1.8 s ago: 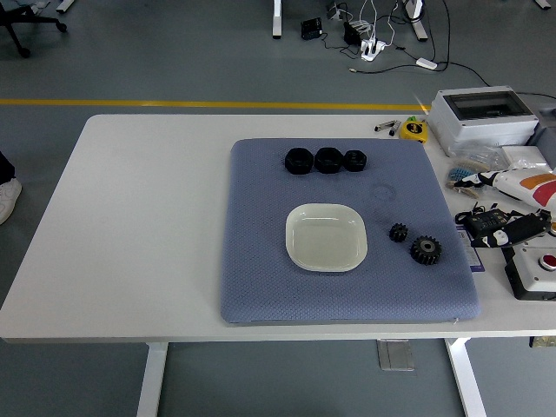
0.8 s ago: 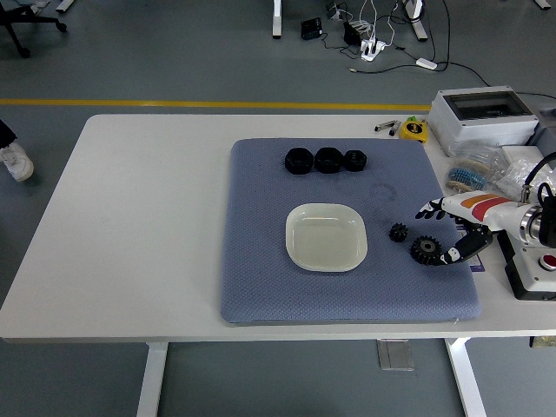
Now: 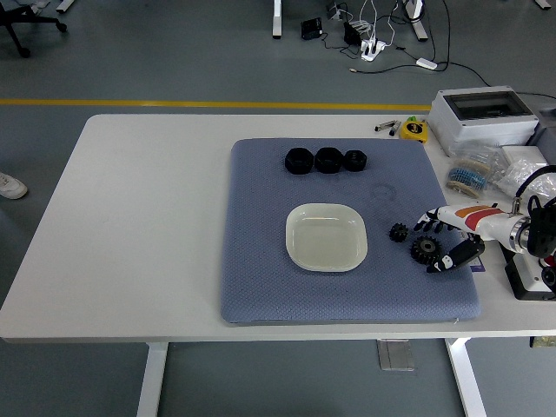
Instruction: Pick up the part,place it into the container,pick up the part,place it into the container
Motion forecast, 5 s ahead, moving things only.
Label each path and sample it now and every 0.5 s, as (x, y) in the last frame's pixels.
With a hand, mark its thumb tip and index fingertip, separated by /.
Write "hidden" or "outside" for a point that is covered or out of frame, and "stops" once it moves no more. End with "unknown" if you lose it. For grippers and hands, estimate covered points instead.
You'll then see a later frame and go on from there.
large black gear: (426, 250) (426, 250) (426, 251) (424, 248) (424, 236) (407, 220) (365, 214) (328, 228) (310, 245) (306, 248) (306, 248)
white and black robot hand: (427, 270)/(414, 228) (425, 269)/(420, 232) (424, 269)/(425, 236) (422, 265)/(423, 234) (420, 253)/(422, 223) (404, 237)/(404, 207) (363, 232)/(361, 200) (330, 240)/(324, 204) (324, 240)/(313, 190) (355, 230)/(341, 170) (389, 237)/(378, 192)

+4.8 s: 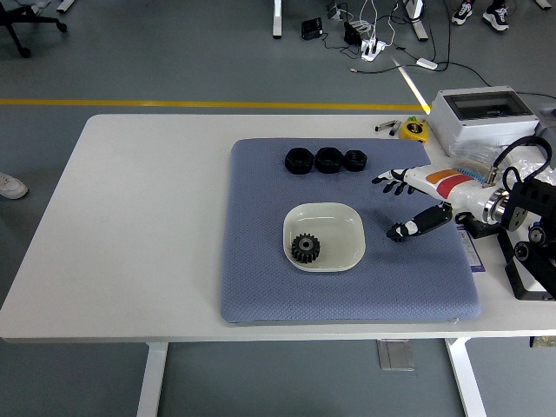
small black gear: (399, 233) (399, 233) (399, 233) (399, 233) (399, 233) (399, 233) (399, 233) (399, 235) (392, 220) (352, 202) (314, 220)
white and black robot hand: (387, 235)/(373, 182) (390, 240)/(386, 207) (386, 245)/(383, 214) (391, 244)/(394, 220) (393, 243)/(397, 224) (391, 240)/(396, 226) (391, 240)/(399, 224) (387, 242)/(399, 227) (381, 228)/(393, 212) (341, 211)/(352, 194) (304, 231)/(312, 212)

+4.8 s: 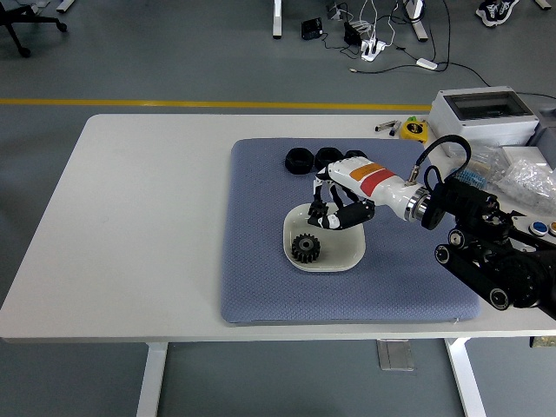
small black gear: (319, 210) (306, 234) (309, 235) (312, 237) (309, 238) stops
white and black robot hand: (308, 221)/(317, 202) (298, 246)/(304, 226) (300, 247)/(308, 228) (303, 248)/(310, 230) (297, 247)/(303, 229) (288, 241)/(292, 223) (286, 202)/(292, 185) (346, 127)/(352, 109) (465, 82)/(452, 79) (529, 98)/(502, 105) (541, 119)/(511, 124)

